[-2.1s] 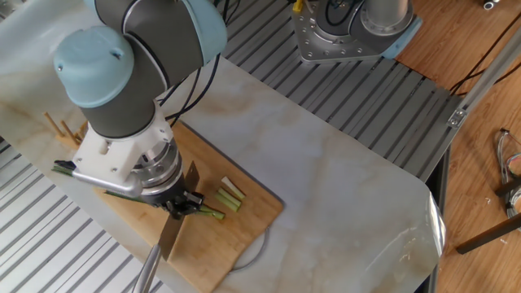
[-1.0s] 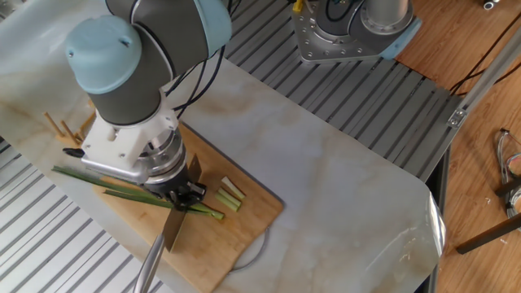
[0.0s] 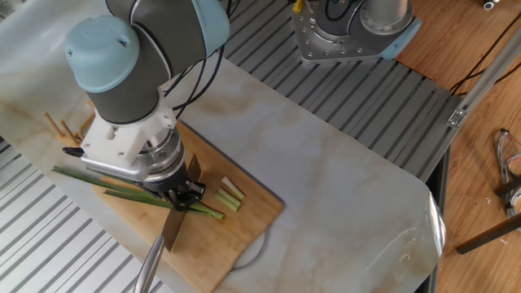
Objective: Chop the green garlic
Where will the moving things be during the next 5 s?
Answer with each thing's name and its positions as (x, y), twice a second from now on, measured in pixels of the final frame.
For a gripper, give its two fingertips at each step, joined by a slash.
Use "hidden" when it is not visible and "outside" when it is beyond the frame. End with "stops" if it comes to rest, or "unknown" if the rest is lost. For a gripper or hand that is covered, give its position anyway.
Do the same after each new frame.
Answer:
gripper: (182, 204)/(182, 204) (182, 204)/(181, 204) (183, 200)/(182, 200) (185, 201)/(184, 200) (187, 206)/(186, 206) (183, 209)/(183, 208) (179, 209)/(178, 209) (180, 217)/(179, 217) (181, 212)/(181, 212) stops

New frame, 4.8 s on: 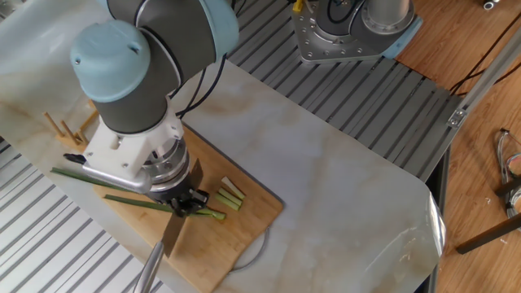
steel kitchen knife: (170, 231) (168, 232) (167, 235) (167, 237) (167, 240) (166, 243) (166, 243) (169, 239) (171, 238) (173, 233) (173, 232)
gripper: (183, 211)/(183, 211) (181, 211)/(180, 211) (181, 213)/(181, 213) (181, 216)/(180, 216) (181, 224)/(180, 223) (181, 227)/(180, 227) (178, 226)/(178, 226) (181, 223)/(180, 223) (183, 219)/(182, 219) (183, 213)/(182, 213) (183, 212)/(182, 211)

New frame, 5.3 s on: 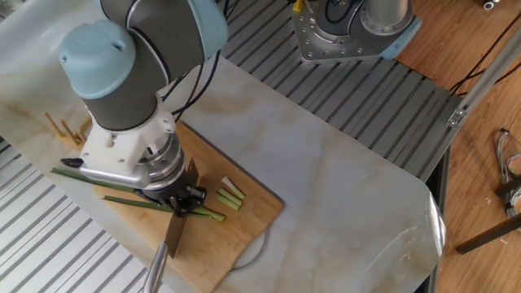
gripper: (184, 213)/(183, 213) (182, 212)/(182, 212) (180, 210)/(179, 210) (178, 211)/(177, 211) (178, 213)/(178, 213) (181, 213)/(180, 213) (180, 209)/(180, 209) (182, 208)/(181, 208) (183, 209)/(182, 209) (177, 205)/(176, 205) (176, 205)/(176, 205)

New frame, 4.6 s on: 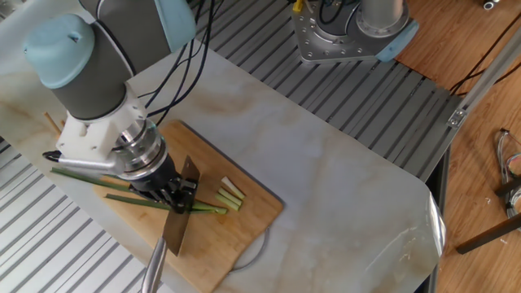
steel kitchen knife: (173, 229) (172, 229) (172, 231) (166, 228) (166, 226) (169, 225) (166, 221) (162, 223) (167, 224) (168, 221) (169, 214)
gripper: (177, 205)/(176, 205) (176, 205)/(176, 205) (179, 210)/(178, 210) (179, 207)/(179, 207) (178, 203)/(177, 203) (182, 202)/(181, 202) (182, 200)/(182, 199) (174, 194)/(174, 194) (179, 197)/(178, 196) (178, 195)/(178, 195) (182, 189)/(181, 189)

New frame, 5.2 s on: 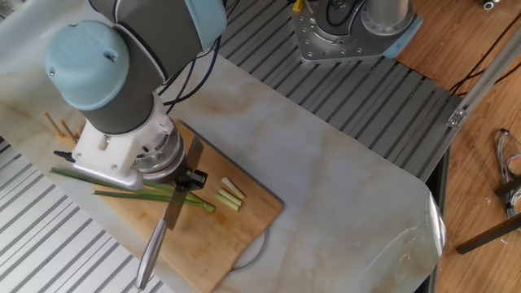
steel kitchen knife: (170, 212) (177, 219) (181, 226) (178, 224) (166, 221) (164, 219) (166, 220) (168, 219) (169, 221) (171, 225) (169, 227)
gripper: (183, 185)/(183, 185) (189, 189)/(188, 189) (195, 204)/(195, 204) (193, 203)/(193, 203) (183, 197)/(182, 196) (175, 193)/(174, 193) (177, 197)/(176, 197) (180, 196)/(179, 196) (179, 199)/(178, 199) (182, 205)/(181, 205) (179, 208)/(179, 208)

